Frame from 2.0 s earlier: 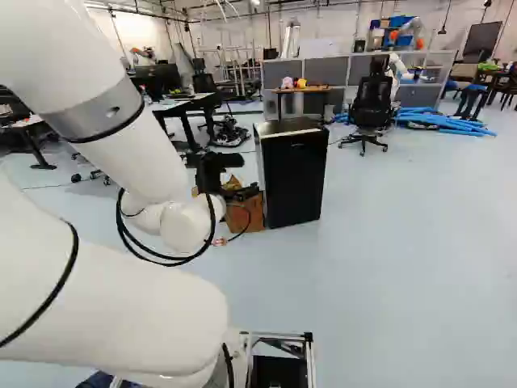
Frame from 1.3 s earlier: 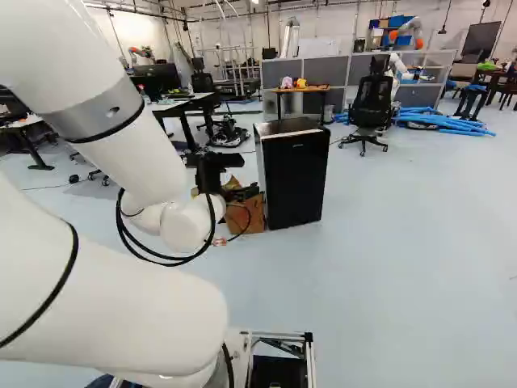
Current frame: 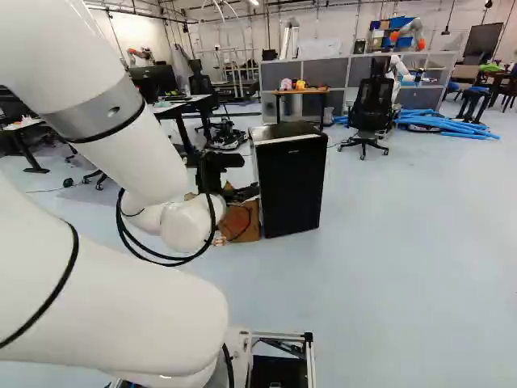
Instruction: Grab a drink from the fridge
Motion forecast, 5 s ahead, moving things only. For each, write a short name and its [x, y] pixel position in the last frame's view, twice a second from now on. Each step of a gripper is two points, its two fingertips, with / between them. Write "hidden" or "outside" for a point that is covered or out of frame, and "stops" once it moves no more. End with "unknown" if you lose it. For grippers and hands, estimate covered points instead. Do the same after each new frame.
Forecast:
black mini fridge door: [292, 187] [290, 190] [293, 193] [299, 198] [302, 202] [303, 205] [299, 209] [295, 213] [290, 217] [291, 219] [296, 221]

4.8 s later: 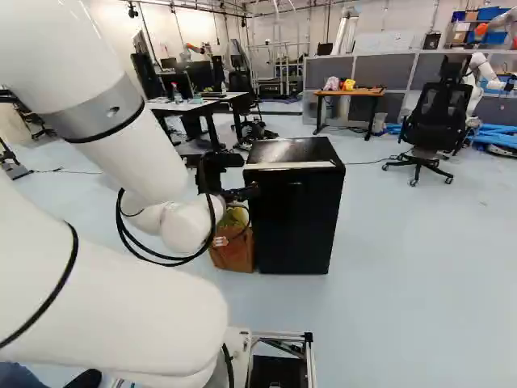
black gripper with orange fingertips: [217, 175]/[258, 185] [217, 175]/[258, 185] [217, 175]/[258, 185] [217, 174]/[258, 184] [218, 172]/[258, 183] [215, 171]/[254, 182] [211, 170]/[248, 181] [210, 172]/[244, 180] [215, 173]/[246, 180] [222, 174]/[251, 181] [231, 175]/[257, 182]

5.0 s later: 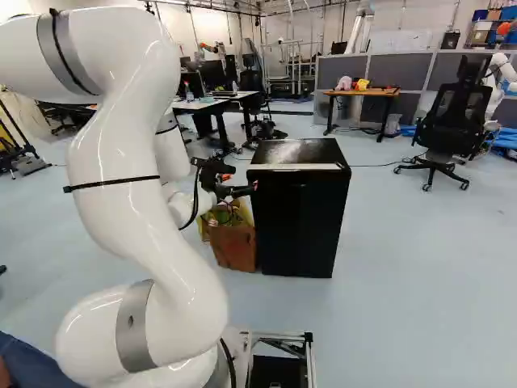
black gripper with orange fingertips: [231, 175]/[257, 182] [238, 175]/[262, 183] [240, 173]/[263, 182] [242, 171]/[264, 181] [244, 171]/[266, 182] [246, 172]/[268, 183] [248, 172]/[269, 184] [249, 172]/[270, 185] [251, 174]/[272, 187] [253, 177]/[273, 191] [253, 181]/[275, 196]

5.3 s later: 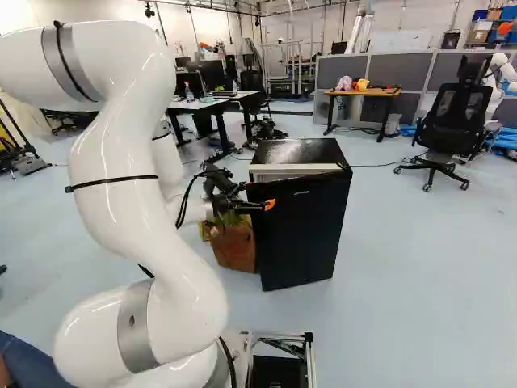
black mini fridge door: [298, 229] [299, 232] [301, 237] [304, 241] [308, 245] [311, 249] [317, 252] [320, 254] [324, 257] [328, 260] [333, 261]
black gripper with orange fingertips: [253, 183]/[275, 200] [256, 189]/[278, 208] [263, 195]/[281, 216] [270, 201]/[285, 226] [278, 207]/[287, 237] [288, 215]/[289, 250] [297, 224]/[288, 263] [304, 226]/[292, 267] [312, 228]/[298, 269] [323, 229]/[304, 269] [334, 229]/[312, 266]

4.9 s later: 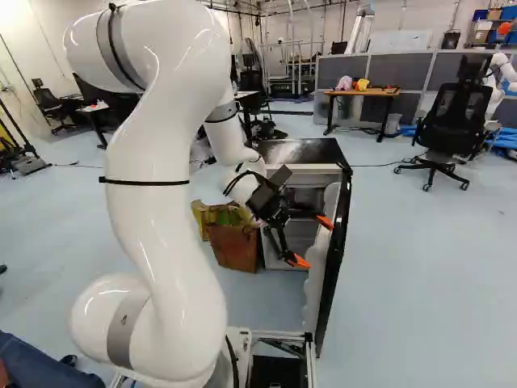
black mini fridge door: [332, 261] [341, 264] [352, 264] [364, 265] [373, 264] stops
black gripper with orange fingertips: [333, 229]/[310, 267] [347, 228]/[322, 264] [359, 226]/[332, 260] [372, 223]/[343, 257] [382, 218]/[354, 252] [380, 215]/[359, 251] [371, 208]/[363, 245] [354, 200]/[357, 234] [336, 192]/[350, 223] [319, 186]/[342, 212] [301, 185]/[329, 204]

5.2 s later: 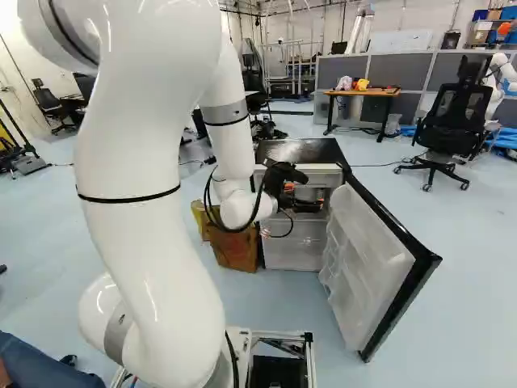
black gripper with orange fingertips: [293, 185]/[323, 200] [280, 190]/[311, 201] [273, 193]/[302, 201] [275, 195]/[303, 203] [277, 197]/[304, 204] [279, 199]/[304, 205] [281, 200]/[304, 206] [284, 200]/[306, 206] [286, 200]/[308, 205] stops

